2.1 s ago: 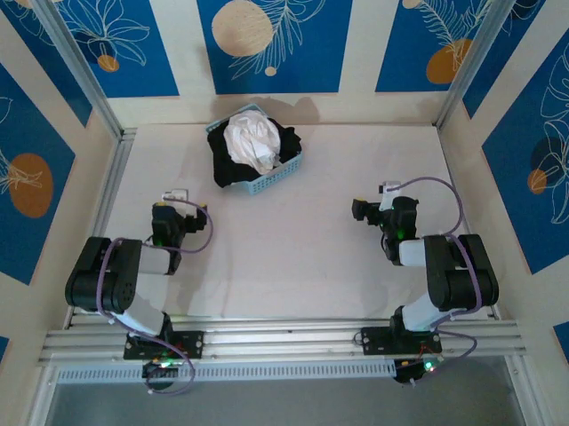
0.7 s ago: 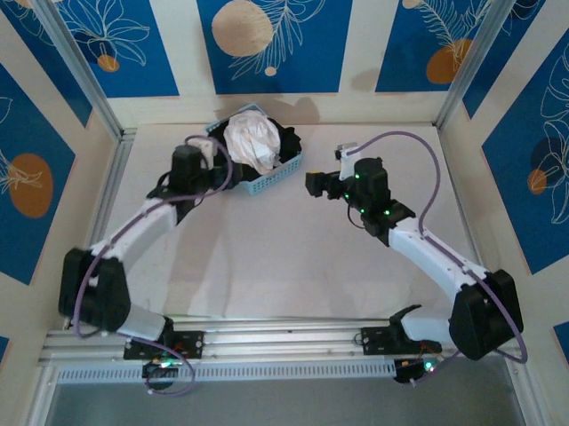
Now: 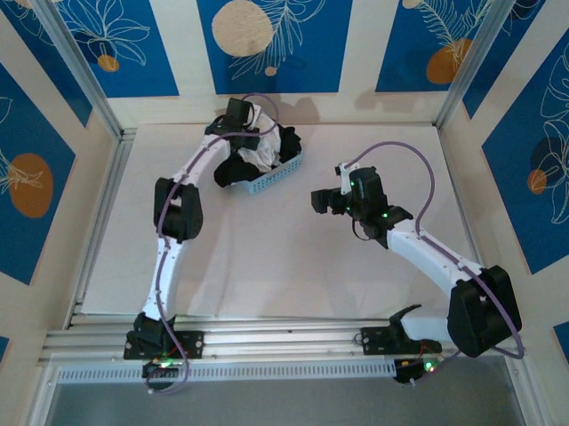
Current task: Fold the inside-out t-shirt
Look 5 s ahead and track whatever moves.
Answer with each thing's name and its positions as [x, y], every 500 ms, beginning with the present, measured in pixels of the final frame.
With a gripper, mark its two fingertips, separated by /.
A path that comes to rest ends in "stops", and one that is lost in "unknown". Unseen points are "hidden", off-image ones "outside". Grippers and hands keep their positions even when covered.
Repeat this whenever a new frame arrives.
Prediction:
white t-shirt: [254, 141] [257, 120] [285, 123] [359, 209] [361, 221] stops
light blue plastic basket: [254, 151] [254, 151] [254, 151] [254, 151] [254, 151] [224, 160] [180, 166] [175, 166] [132, 156] stops
black garment: [251, 150] [251, 150] [251, 150] [251, 150] [251, 150] [224, 159] [180, 162] [172, 162] [130, 153] stops
robot's left gripper: [249, 135]/[254, 136] [243, 78]/[246, 78] [308, 62]/[310, 64] [312, 148]/[333, 158] [214, 155]/[236, 153] [202, 161]/[209, 160] [164, 148]/[187, 147] [198, 169]/[208, 172] [157, 156]/[165, 157] [178, 138]/[200, 139] [284, 187]/[301, 189]
robot's right gripper: [317, 193]/[347, 187] [321, 197]/[351, 192] [368, 169]/[401, 173] [379, 174]/[412, 180] [335, 187]/[365, 186] [333, 187]/[363, 187] [327, 192]/[356, 191] [320, 193]/[349, 191] [334, 189]/[364, 190] [345, 204]/[355, 205] [340, 179]/[342, 179]

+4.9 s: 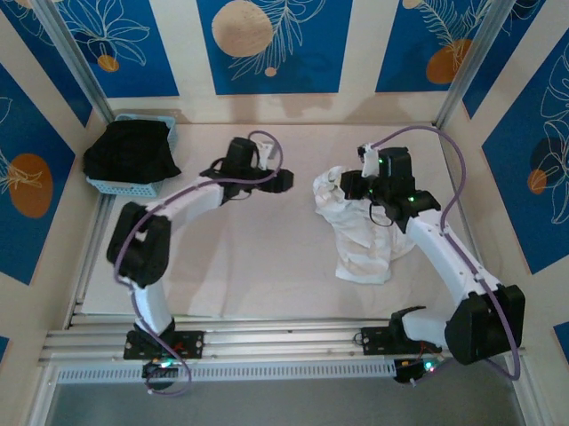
white t-shirt: [363, 225] [365, 228] [361, 216] [286, 131] [283, 181] [284, 197] [286, 203] [286, 203] [286, 198] [284, 167] [280, 134]
robot's left gripper: [272, 176]/[291, 178] [313, 192]/[323, 193] [316, 161]/[316, 161] [243, 78]/[243, 78] [248, 141]/[248, 141] [256, 166]/[271, 169] [269, 195]/[276, 197] [273, 188]/[273, 188] [271, 178]/[271, 178] [211, 106]/[211, 106] [104, 76]/[105, 76]
robot's right gripper: [342, 178]/[344, 178] [336, 184]/[338, 184] [343, 141]/[344, 140] [351, 83]/[352, 83] [328, 139]/[329, 139] [337, 154]/[339, 155] [346, 162]/[358, 164] [353, 201]/[367, 206] [349, 204]/[350, 204] [394, 131]/[394, 131] [458, 115]/[459, 115]

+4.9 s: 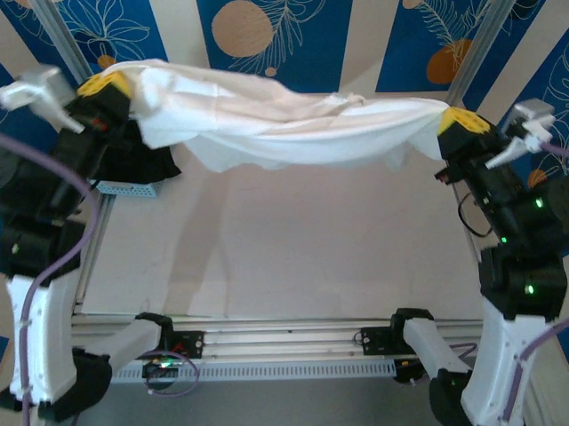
white t-shirt: [280, 120] [280, 189] [275, 187] [271, 176] [271, 178] [272, 179] [271, 179] [276, 181] [280, 181] [277, 171] [262, 181]
robot's left gripper: [121, 70]/[121, 70] [195, 98]/[196, 98] [203, 174]/[224, 170] [170, 195]/[194, 187] [169, 199]/[193, 191] [177, 206]/[202, 200] [168, 197]/[194, 193] [179, 206]/[204, 205] [187, 217]/[201, 216] [194, 167]/[194, 167] [109, 95]/[109, 95]
robot's right gripper: [449, 108]/[450, 108] [412, 94]/[413, 94] [351, 158]/[366, 160] [289, 221]/[306, 221] [299, 233]/[299, 233] [322, 228]/[330, 228] [310, 246]/[314, 245] [337, 234]/[337, 235] [339, 230]/[340, 230] [354, 177]/[354, 177] [462, 119]/[463, 118]

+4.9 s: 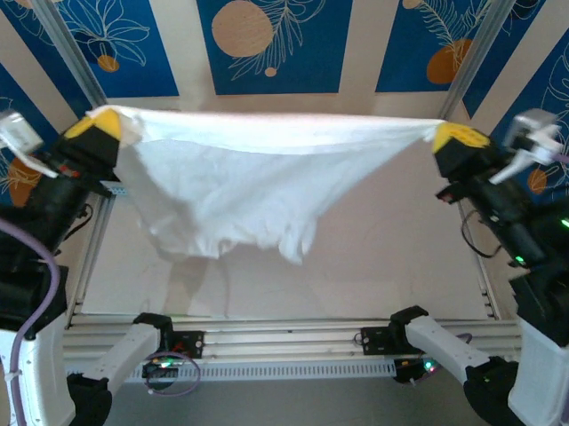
white t-shirt: [258, 174] [277, 211] [276, 100] [277, 139] [278, 200] [279, 200] [279, 200] [279, 200] stops
robot's left gripper: [117, 109]/[117, 109] [183, 72]/[183, 72] [171, 35]/[171, 35] [228, 233]/[228, 233] [237, 251]/[255, 254] [315, 242]/[328, 255] [324, 247]/[327, 249] [323, 236]/[323, 236] stops
robot's right gripper: [440, 124]/[441, 124] [412, 64]/[413, 64] [418, 16]/[418, 16] [371, 164]/[371, 164] [357, 203]/[358, 203] [362, 202]/[362, 202] [362, 203]/[363, 203] [367, 207]/[369, 207] [344, 227]/[355, 229] [321, 251]/[330, 251] [332, 238]/[333, 238]

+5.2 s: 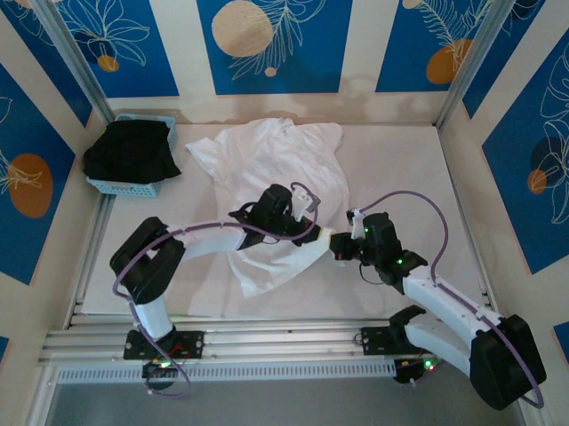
robot's left gripper: [320, 231]/[321, 231] [310, 222]/[312, 223] [310, 238]/[313, 241] [311, 233]/[311, 233] [309, 233]/[310, 233] [306, 236]/[306, 236] [303, 237]/[304, 237] [303, 237]/[304, 237] [303, 233]/[304, 234] [295, 227]/[296, 228] [271, 230]/[281, 236]
robot's right gripper: [331, 238]/[331, 238] [332, 237]/[333, 237] [333, 235]/[334, 235] [336, 237]/[337, 237] [335, 235]/[337, 236] [319, 227]/[322, 227] [315, 224]/[317, 224] [319, 232]/[327, 232] [319, 249]/[324, 249] [321, 232]/[323, 232] [318, 224]/[319, 224]

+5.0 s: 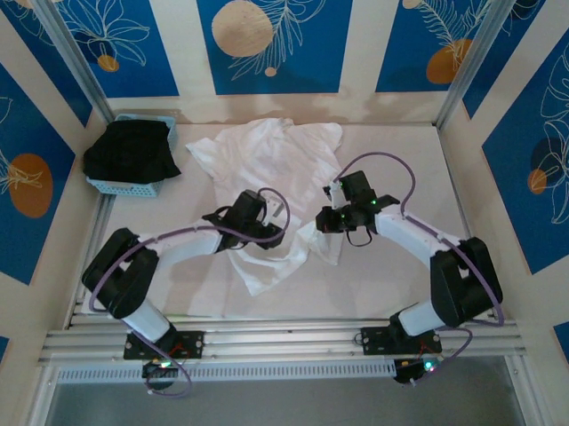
robot's left gripper: [271, 230]/[281, 235] [292, 240]/[295, 242] [288, 233]/[290, 233] [288, 233]/[290, 234] [286, 234]/[287, 235] [284, 226]/[293, 230] [323, 207]/[336, 223] [323, 200]/[334, 209] [317, 206]/[323, 210] [307, 213]/[307, 213] [316, 205]/[316, 205]
robot's right gripper: [318, 224]/[319, 224] [336, 205]/[341, 205] [324, 247]/[334, 245] [324, 254]/[335, 252] [338, 242]/[339, 242] [353, 212]/[354, 212] [353, 208]/[353, 208] [354, 207]/[355, 207] [359, 206]/[359, 206] [364, 204]/[365, 204] [352, 200]/[364, 199]

